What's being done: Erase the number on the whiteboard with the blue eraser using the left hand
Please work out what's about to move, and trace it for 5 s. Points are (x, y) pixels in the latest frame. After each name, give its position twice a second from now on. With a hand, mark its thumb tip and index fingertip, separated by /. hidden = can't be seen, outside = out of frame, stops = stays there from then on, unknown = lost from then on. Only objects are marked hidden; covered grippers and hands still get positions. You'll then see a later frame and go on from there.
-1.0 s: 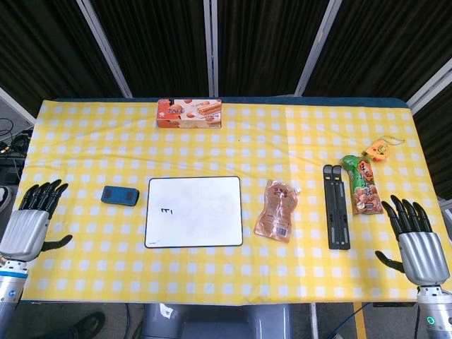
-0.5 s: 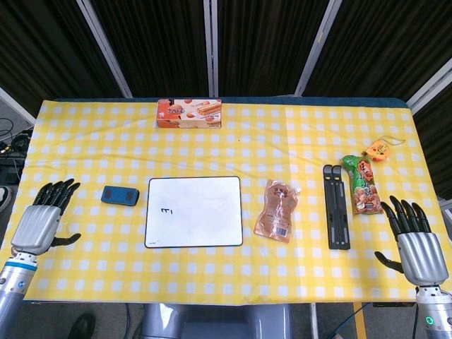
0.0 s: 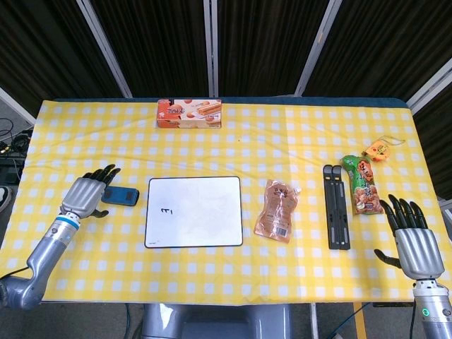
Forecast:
blue eraser: (120, 196) (120, 196) (120, 196) (123, 196) (172, 208) (181, 212) (178, 209) (182, 217) (183, 220) (171, 210) (174, 222)
left robot hand: (108, 212)/(120, 169) (117, 208)/(130, 174) (119, 207)/(131, 182) (123, 206)/(131, 186) (168, 218)/(178, 198) (178, 222)/(188, 202) (177, 218)/(185, 199) (181, 227)/(189, 207) (180, 230)/(189, 211) (170, 220)/(177, 201) (172, 231)/(181, 212)

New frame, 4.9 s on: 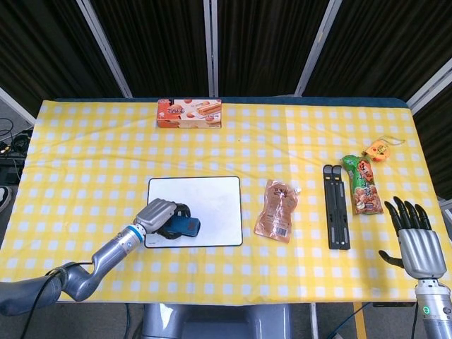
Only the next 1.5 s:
blue eraser: (182, 225) (145, 206) (121, 199) (118, 204)
left robot hand: (179, 234)/(188, 215) (145, 216)/(151, 197) (119, 207)/(126, 177) (112, 209)/(121, 165)

